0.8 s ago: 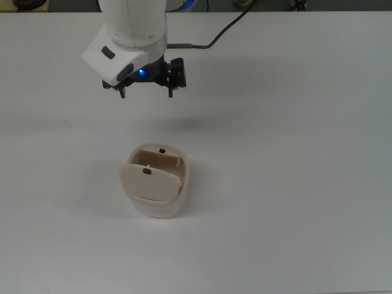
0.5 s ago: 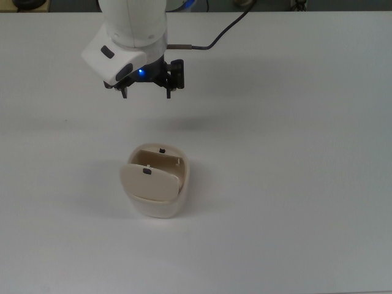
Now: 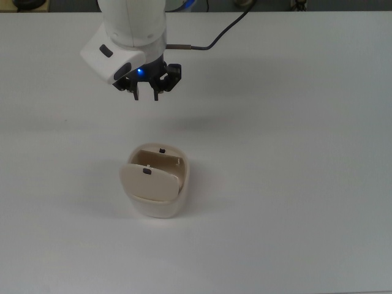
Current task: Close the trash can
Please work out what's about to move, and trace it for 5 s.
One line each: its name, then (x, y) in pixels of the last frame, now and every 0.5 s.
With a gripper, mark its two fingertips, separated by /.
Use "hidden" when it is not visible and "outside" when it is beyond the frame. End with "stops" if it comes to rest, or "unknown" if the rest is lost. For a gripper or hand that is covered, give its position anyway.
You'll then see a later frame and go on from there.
beige trash can lid: (150, 183) (150, 183) (150, 183) (150, 183) (150, 183) (152, 179) (156, 173) stops
gripper: (138, 97)/(157, 97) (147, 97)/(147, 97) (141, 110)/(141, 110) (145, 155)/(146, 155) (144, 180)/(145, 180) (152, 171)/(153, 171) (159, 157)/(159, 157) (160, 156)/(161, 156) (155, 153)/(157, 153) (134, 120)/(156, 121) (123, 113)/(166, 116)

